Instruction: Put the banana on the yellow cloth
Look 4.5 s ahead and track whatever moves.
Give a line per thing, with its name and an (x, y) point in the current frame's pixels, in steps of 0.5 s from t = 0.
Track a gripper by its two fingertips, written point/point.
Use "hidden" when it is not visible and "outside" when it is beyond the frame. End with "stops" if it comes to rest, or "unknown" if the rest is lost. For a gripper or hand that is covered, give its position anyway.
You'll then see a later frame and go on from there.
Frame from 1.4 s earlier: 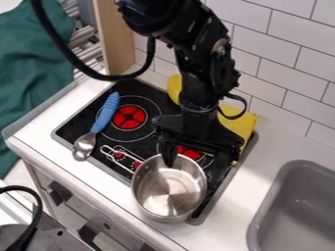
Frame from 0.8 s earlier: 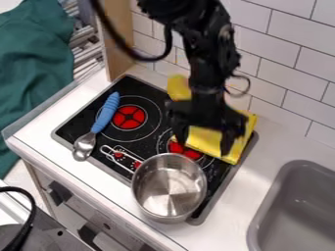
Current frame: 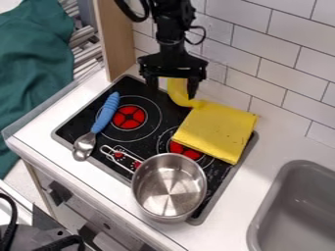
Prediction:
yellow toy banana: (180, 94) (180, 94) (180, 94) (180, 94) (176, 97) (191, 110) (207, 124) (212, 133) (213, 143) (213, 143)
black robot gripper: (154, 95)/(191, 99) (156, 101)/(193, 100) (159, 106)/(195, 102) (163, 105)/(194, 100) (164, 103)/(186, 103) (180, 114)/(202, 119) (195, 125)/(217, 134) (199, 133)/(223, 144) (197, 133)/(233, 147) (188, 113)/(226, 129)

